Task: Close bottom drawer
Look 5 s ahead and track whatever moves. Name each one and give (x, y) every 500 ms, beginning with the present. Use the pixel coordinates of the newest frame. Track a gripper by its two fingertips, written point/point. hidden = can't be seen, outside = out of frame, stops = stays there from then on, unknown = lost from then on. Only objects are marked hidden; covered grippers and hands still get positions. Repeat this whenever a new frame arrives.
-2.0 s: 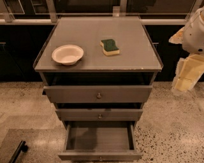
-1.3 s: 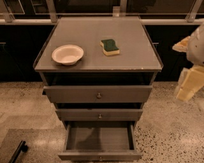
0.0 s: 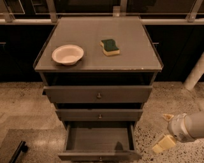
robot gripper with yellow fingers: (154, 151)/(163, 116) (152, 145)/(158, 122) (152, 135)/(152, 131) (151, 141)/(151, 138) (147, 149)/(147, 146) (143, 153)/(143, 150) (141, 156)/(141, 153) (141, 156)/(141, 154) (140, 157)/(140, 154) stops

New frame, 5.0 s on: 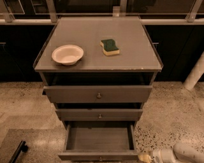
gray wooden drawer with knob: (100, 141) (100, 141) (100, 141) (100, 140) (100, 138) (100, 137) (100, 135) (100, 133) (100, 132) (100, 131) (100, 129)
robot gripper with yellow fingers: (138, 157)/(138, 155) (137, 157)/(137, 155) (136, 157)/(136, 155) (136, 156)/(136, 154) (135, 155)/(135, 152) (135, 153)/(135, 150) (134, 149)/(134, 147) (133, 146)/(133, 144) (131, 143)/(131, 140) (130, 141)/(130, 138) (128, 138)/(128, 135)

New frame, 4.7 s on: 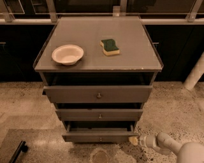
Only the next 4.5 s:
gray wooden drawer with knob: (100, 131) (100, 129) (100, 127) stops
robot gripper with yellow fingers: (129, 140)/(129, 137) (128, 137)/(128, 134) (127, 134)/(127, 131) (125, 133)/(125, 130) (125, 132)/(125, 129) (126, 132)/(126, 129) (130, 134)/(130, 132) (135, 143)/(136, 141) stops

